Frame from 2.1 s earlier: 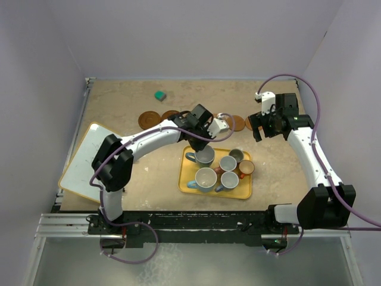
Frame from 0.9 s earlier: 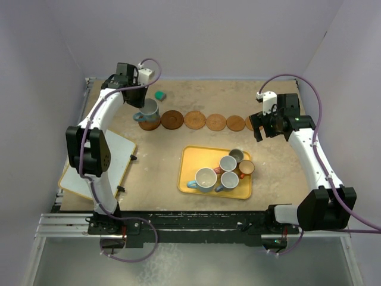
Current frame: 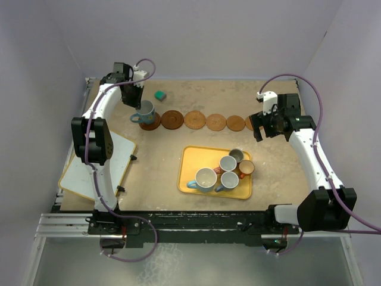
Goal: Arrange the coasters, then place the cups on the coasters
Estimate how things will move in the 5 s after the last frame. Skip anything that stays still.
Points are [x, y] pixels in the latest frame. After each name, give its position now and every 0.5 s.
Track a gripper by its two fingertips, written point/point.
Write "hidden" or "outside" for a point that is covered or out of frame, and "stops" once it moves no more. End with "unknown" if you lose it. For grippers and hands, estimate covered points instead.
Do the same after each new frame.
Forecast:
light blue mug: [205, 180] [205, 180] [205, 180] [205, 180] [205, 180] [205, 180] [205, 180] [203, 180] [198, 180] [189, 164] [177, 142]
robot's left gripper: [140, 107]/[141, 107] [140, 108]/[141, 108] [139, 105]/[142, 106] [134, 95]/[146, 100] [158, 100]/[171, 111] [202, 137]/[207, 153] [206, 161]/[208, 172] [205, 169]/[206, 174] [201, 171]/[201, 172] [193, 151]/[193, 152] [181, 128]/[181, 129]
robot's right gripper: [255, 135]/[273, 127] [255, 135]/[273, 127] [255, 135]/[273, 127] [255, 135]/[273, 127] [258, 134]/[278, 126] [262, 132]/[283, 126] stops

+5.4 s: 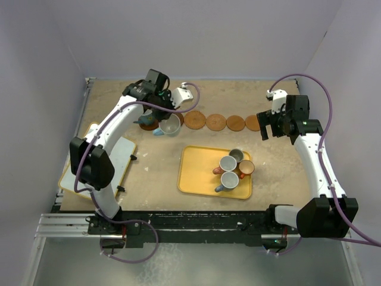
light blue mug: [169, 126] [169, 119] [169, 114] stops
robot's left gripper: [169, 117]/[169, 118] [164, 109]/[164, 110] [168, 105]/[168, 106] [168, 107]/[169, 107] [168, 108]/[168, 108] [167, 107]/[168, 108] [166, 106]/[168, 108] [166, 104]/[168, 107] stops

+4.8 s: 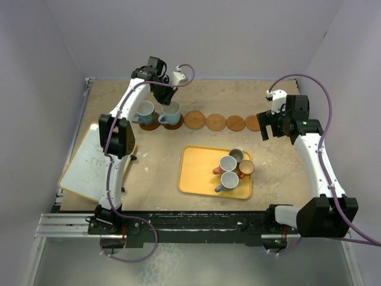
pink mug: [227, 164] [227, 164] [227, 164] [227, 164] [227, 164] [226, 165] [223, 165] [217, 158] [205, 134] [194, 115] [191, 112]
robot's left gripper: [170, 103]/[170, 104] [167, 97]/[173, 106] [190, 97]/[197, 112] [223, 134]/[227, 151] [227, 153]/[229, 164] [227, 157]/[228, 161] [226, 159]/[226, 160] [220, 149]/[220, 150] [206, 117]/[206, 118] [194, 106]/[194, 107] [193, 105]/[193, 106]

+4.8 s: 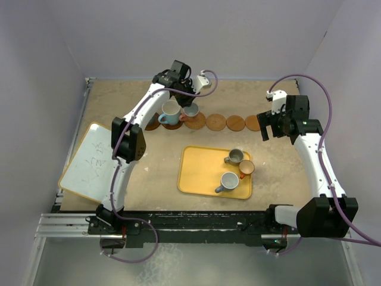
robot's left gripper: [191, 105]/[191, 106] [193, 106]/[194, 106] [193, 107]/[193, 107] [193, 105]/[194, 107] [192, 104]/[194, 107] [190, 98]/[196, 106] [193, 86]/[202, 100] [218, 146]/[220, 164] [225, 165]/[227, 177] [227, 176]/[228, 181] [226, 178]/[227, 179]

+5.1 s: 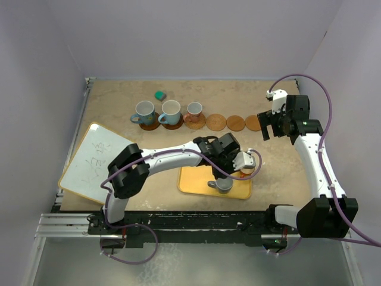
grey-blue mug: [223, 184] [218, 161] [218, 131] [217, 120] [214, 115] stops
robot's left gripper: [225, 177]/[226, 178] [218, 151]/[219, 152] [218, 124]/[219, 125] [217, 113]/[218, 114] [209, 109]/[209, 110] [212, 108]/[212, 109] [212, 110]/[213, 111] [213, 110]/[213, 111] [213, 111]/[214, 112] [212, 111]/[213, 112] [212, 108]/[214, 110]

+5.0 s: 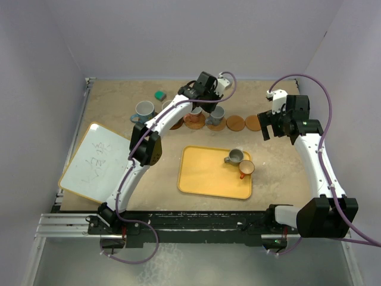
small olive-grey cup: [235, 157] [235, 157] [235, 157] [235, 157] [235, 157] [235, 156] [235, 151] [235, 145] [237, 129] [240, 119] [239, 118]
robot's left gripper: [212, 108]/[214, 110] [211, 105]/[215, 109] [199, 91]/[209, 103] [170, 111]/[181, 127] [164, 110]/[176, 126] [164, 110]/[176, 126] [164, 110]/[177, 127] [164, 109]/[177, 126] [163, 109]/[176, 127] stops
robot's right gripper: [264, 132]/[285, 125] [264, 132]/[285, 125] [260, 134]/[280, 126] [247, 142]/[263, 131] [239, 154]/[248, 145] [239, 155]/[243, 151] [240, 154]/[240, 154] [239, 147]/[240, 146] [242, 125]/[243, 124] [247, 112]/[247, 112] [242, 115]/[243, 115]

